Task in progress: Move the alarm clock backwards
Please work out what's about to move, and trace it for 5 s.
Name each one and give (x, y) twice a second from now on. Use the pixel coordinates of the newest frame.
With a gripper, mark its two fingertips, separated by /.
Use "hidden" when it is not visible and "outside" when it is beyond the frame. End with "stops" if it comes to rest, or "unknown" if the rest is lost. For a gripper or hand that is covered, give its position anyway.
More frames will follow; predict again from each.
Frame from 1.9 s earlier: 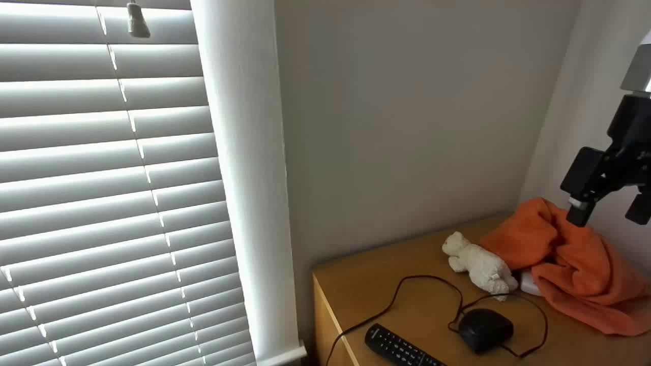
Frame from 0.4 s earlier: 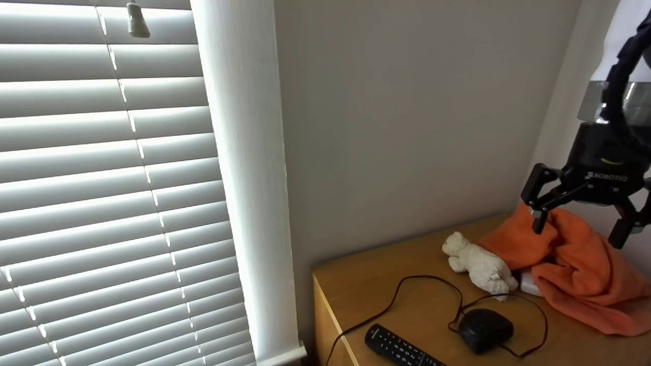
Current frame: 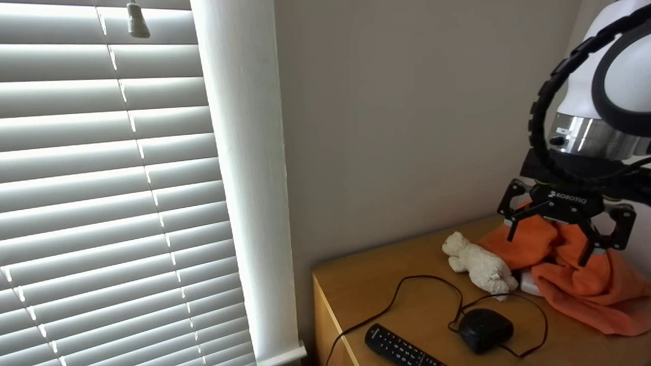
black alarm clock: (485, 330) (485, 330) (485, 330) (485, 330) (485, 330) (485, 330) (482, 328) (478, 325) (475, 322) (450, 273) (432, 254)
gripper: (579, 262)/(514, 240) (554, 301)/(497, 273) (533, 321)/(483, 292) (531, 323)/(482, 294) (519, 332)/(473, 300) (508, 336)/(467, 304) (507, 344)/(467, 313) (503, 345)/(466, 317) (494, 335)/(461, 310) (458, 285)/(432, 261) (442, 254)/(421, 232)

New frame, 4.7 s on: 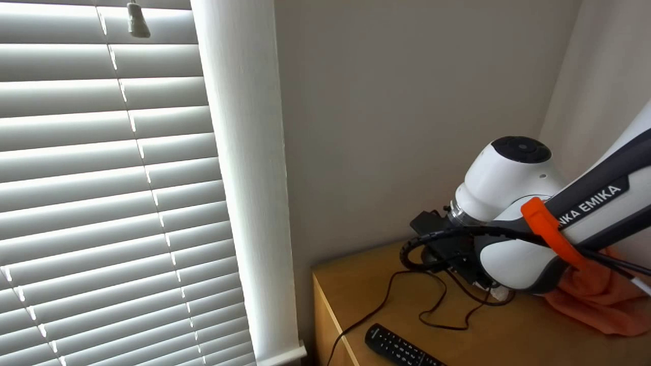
black alarm clock: (441, 257) (428, 253) (414, 249) (410, 244) (399, 245) (402, 251) (409, 251) stops
gripper: (452, 269)/(428, 246) (434, 253)/(413, 232) (418, 258)/(398, 237) (417, 255)/(398, 235) (403, 253)/(385, 233) (409, 260)/(391, 240) (415, 256)/(398, 237) (423, 256)/(404, 236) (424, 256)/(403, 234) (441, 241)/(411, 223) (488, 225)/(441, 217)

